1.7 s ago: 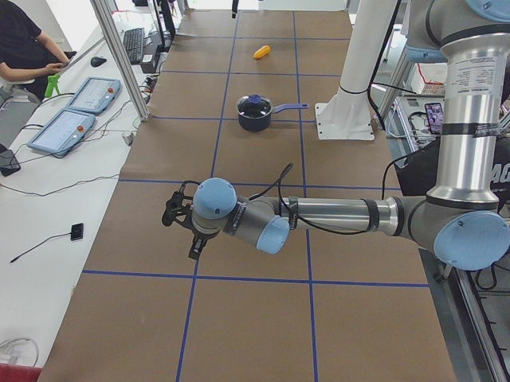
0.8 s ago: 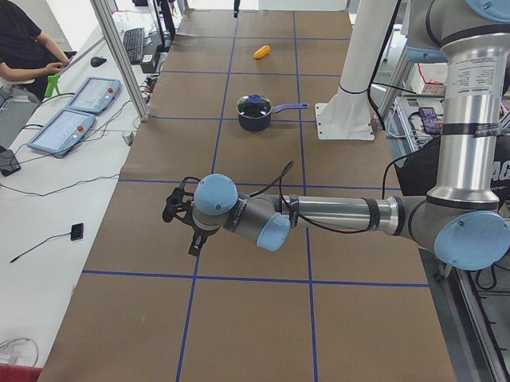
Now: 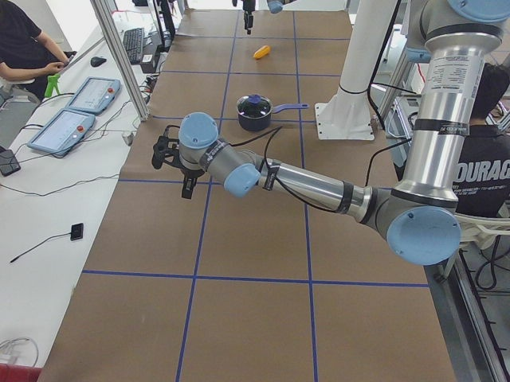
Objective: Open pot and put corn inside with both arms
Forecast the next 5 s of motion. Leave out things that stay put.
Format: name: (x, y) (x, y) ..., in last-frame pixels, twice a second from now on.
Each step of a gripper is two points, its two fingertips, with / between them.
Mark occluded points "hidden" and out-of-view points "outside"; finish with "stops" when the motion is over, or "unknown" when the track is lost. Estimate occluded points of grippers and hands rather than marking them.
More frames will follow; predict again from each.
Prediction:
robot's left gripper: (188, 193)/(195, 168) (188, 156)/(193, 133) (208, 119)/(211, 101) (229, 109)/(230, 93) (234, 104)/(235, 89) (230, 99)/(231, 84) (229, 96)/(229, 81) (229, 95)/(228, 81) (228, 97)/(227, 82) (230, 97)/(230, 82) (240, 99)/(240, 85)
robot's right gripper: (248, 34)/(246, 30) (261, 47)/(255, 42) (264, 53)/(257, 48) (259, 51)/(252, 45) (259, 49)/(251, 43) (260, 53)/(251, 46) (262, 53)/(253, 47) (264, 53)/(256, 47) (263, 54)/(258, 51) (262, 54)/(258, 51) (253, 45)/(249, 42)

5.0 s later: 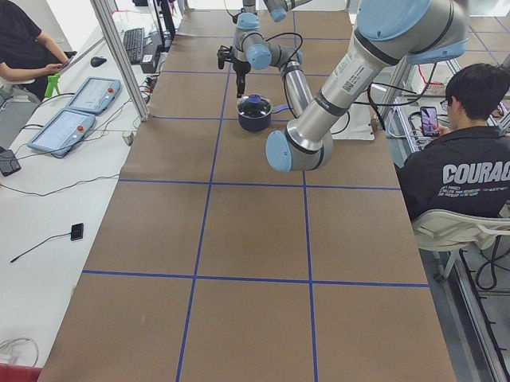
robot's left gripper: (239, 98)/(239, 85) (246, 100)/(245, 88) (246, 102)/(246, 89) (248, 103)/(247, 91) (251, 105)/(250, 93) (252, 106)/(252, 95) (252, 107)/(252, 97) (252, 107)/(252, 99) (252, 107)/(252, 99) (252, 103)/(252, 95) (251, 101)/(252, 93)
robot's right gripper: (254, 46)/(250, 43) (246, 39)/(243, 37) (244, 36)/(241, 33) (244, 35)/(241, 32) stops

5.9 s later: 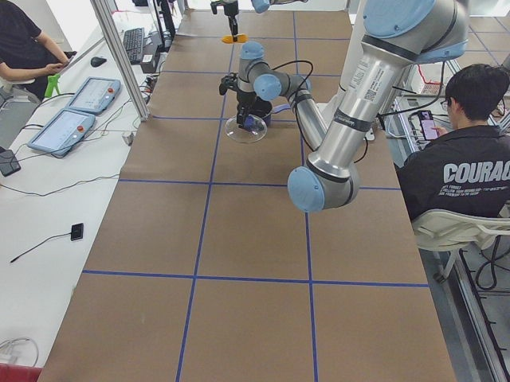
glass lid with blue knob: (245, 127) (240, 162) (235, 197) (235, 217) (238, 223) (239, 225) (239, 227) (239, 227) stops
yellow corn cob: (234, 38) (242, 53) (249, 68) (255, 79) (256, 85) (255, 90) (254, 95) (253, 97) (253, 101) (254, 115) (254, 116)
robot's left gripper: (241, 128)/(245, 119) (231, 163)/(237, 153) (223, 201)/(231, 190) (229, 218)/(237, 206) (233, 224)/(241, 212) (233, 225)/(241, 213) (233, 226)/(241, 213) (232, 227)/(240, 215) stops
robot's right gripper: (235, 41)/(233, 38) (241, 54)/(241, 51) (249, 73)/(249, 69) (254, 82)/(255, 78) (255, 91)/(256, 87) (254, 95)/(254, 90) (252, 99)/(253, 94) (252, 101)/(252, 96) (251, 101)/(252, 96) (250, 102)/(251, 92) (250, 102)/(251, 92)

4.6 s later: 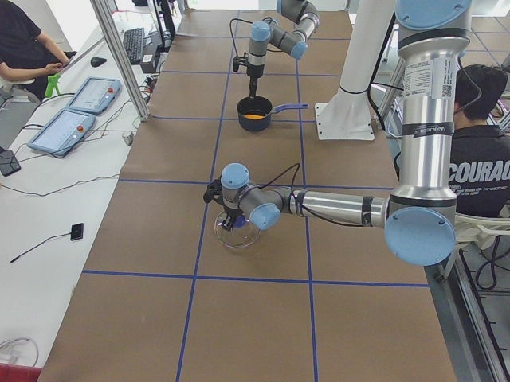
robot's left gripper: (231, 228)/(238, 216) (230, 229)/(237, 217) (228, 230)/(236, 219) (227, 231)/(235, 219) (226, 232)/(234, 219) (225, 231)/(234, 218) (222, 225)/(233, 209) (207, 228)/(220, 211) (179, 227)/(196, 208) (166, 235)/(185, 212) (174, 255)/(193, 230)
robot's right gripper: (250, 102)/(251, 92) (250, 102)/(251, 92) (250, 102)/(251, 92) (250, 101)/(251, 92) (250, 101)/(251, 91) (250, 101)/(250, 91) (240, 91)/(240, 82) (225, 67)/(225, 59) (218, 41)/(217, 34) (221, 18)/(220, 11) (229, 6)/(230, 1)

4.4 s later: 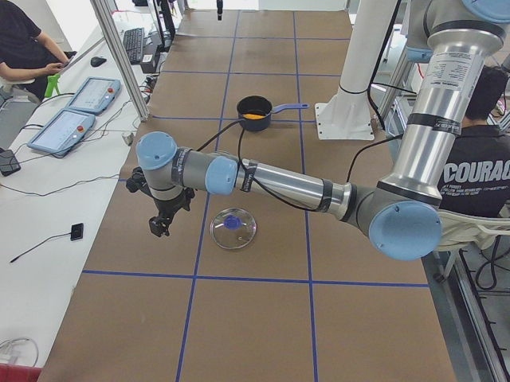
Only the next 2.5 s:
robot's left gripper: (167, 233)/(186, 211) (172, 253)/(191, 228) (181, 264)/(199, 238) (182, 266)/(200, 240) (196, 279)/(212, 252) (206, 283)/(222, 255)
robot's right gripper: (219, 20)/(219, 14) (228, 7)/(229, 2) (232, 5)/outside stops

